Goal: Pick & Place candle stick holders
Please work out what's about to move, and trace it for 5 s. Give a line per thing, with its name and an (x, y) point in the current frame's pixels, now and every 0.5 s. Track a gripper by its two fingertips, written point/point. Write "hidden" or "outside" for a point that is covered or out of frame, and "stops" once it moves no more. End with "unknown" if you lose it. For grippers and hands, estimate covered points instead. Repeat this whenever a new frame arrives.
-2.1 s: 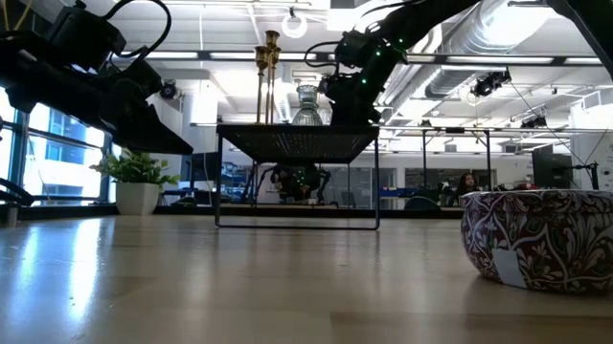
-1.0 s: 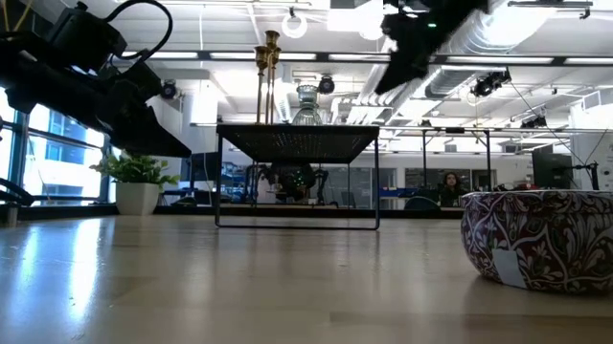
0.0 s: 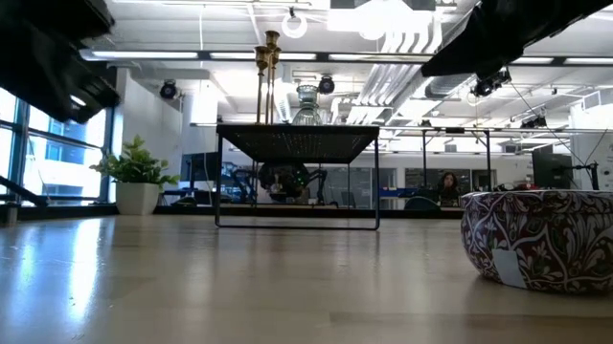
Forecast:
pink patterned ceramic holder: hidden hidden hidden hidden hidden hidden (144, 183) (215, 173) (260, 192) (325, 198) (325, 211)
robot's left gripper: (75, 123)/(73, 122) outside outside outside outside outside (184, 203)/(129, 209) (237, 197)/(193, 205) (270, 216)/(241, 224) (323, 215)/(330, 219) (314, 225)/(322, 233)
robot's right gripper: (420, 72)/(420, 72) (418, 85)/(418, 85) stops

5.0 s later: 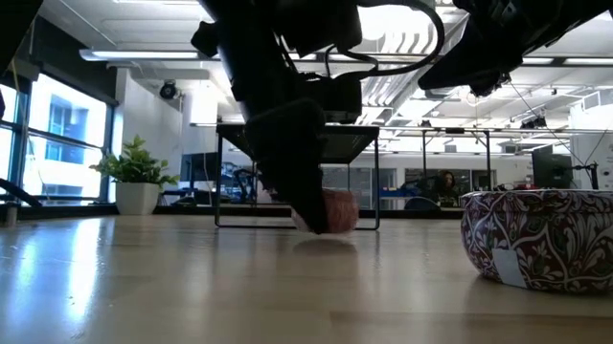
pink patterned ceramic holder: (325, 211) (320, 217) (317, 218) (316, 218) (316, 218) (316, 218) (317, 217) (316, 209) (386, 72) (373, 95) (351, 125)
robot's left gripper: (314, 225)/(322, 233) (304, 202)/(303, 202) (251, 127)/(250, 126) (208, 125)/(207, 123) (198, 145)/(197, 143) stops
robot's right gripper: (418, 86)/(418, 86) (418, 87)/(418, 87) (419, 108)/(419, 108) (395, 147)/(395, 155) (309, 165)/(327, 172) (297, 200)/(314, 198) (300, 220)/(314, 216) (302, 216)/(314, 215) (374, 59)/(372, 89) (358, 99)/(369, 107) (339, 132)/(351, 136)

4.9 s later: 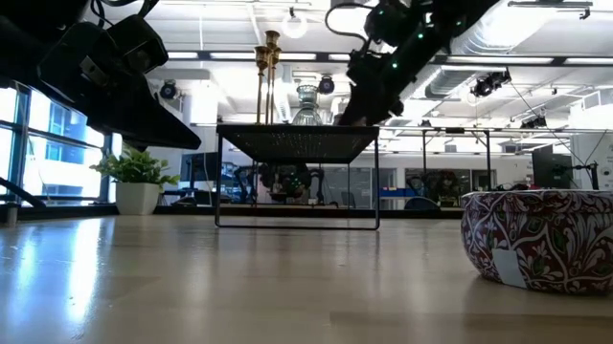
robot's left gripper: (199, 144)/(198, 142) (199, 144)/(198, 142) (198, 144)/(197, 142) (198, 144)/(196, 142) (197, 144)/(196, 142) (197, 144)/(196, 142) (197, 144)/(196, 142) (196, 144)/(195, 142) (196, 144)/(195, 142) (201, 143)/(200, 141) (187, 152)/(185, 150)
robot's right gripper: (340, 127)/(352, 132) (336, 133)/(348, 137) (333, 137)/(345, 141) (330, 134)/(343, 138) (332, 137)/(346, 141) (333, 137)/(345, 141) (331, 136)/(344, 141) (333, 139)/(347, 142) (336, 125)/(348, 128) (361, 92)/(368, 93) (433, 50)/(433, 51)

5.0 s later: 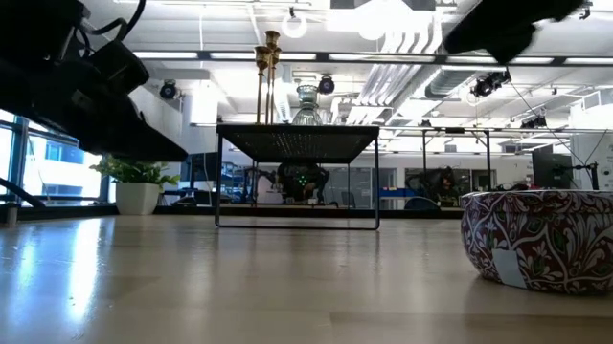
dark red floral ceramic holder: (545, 241) (545, 241) (545, 241) (542, 240) (497, 207) (431, 158) (366, 110) (349, 117) (346, 125) stops
robot's left gripper: (186, 155)/(185, 153) (179, 168)/(178, 167) (177, 168)/(175, 166) (174, 169)/(172, 168) stops
robot's right gripper: (442, 48)/(441, 49) (567, 55)/(517, 105) (558, 166)/(503, 180) (583, 227)/(499, 222) (585, 272)/(505, 247) (501, 149)/(462, 164) (355, 89)/(366, 100) (339, 119)/(354, 125) (338, 129)/(352, 132) (335, 127)/(349, 131) (333, 126)/(349, 130)

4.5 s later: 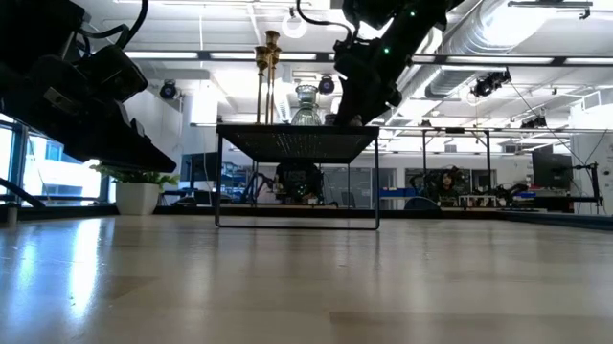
robot's left gripper: (172, 168)/(170, 166) (172, 168)/(170, 166) (169, 169)/(166, 167) (201, 140)/(200, 139) (183, 125)/(182, 124) (169, 108)/(169, 106) stops
robot's right gripper: (335, 127)/(349, 131) (333, 126)/(349, 131) (353, 79)/(359, 88) (418, 76)/(418, 77) (465, 72)/(465, 72) (465, 88)/(465, 88) (466, 105)/(466, 105) stops

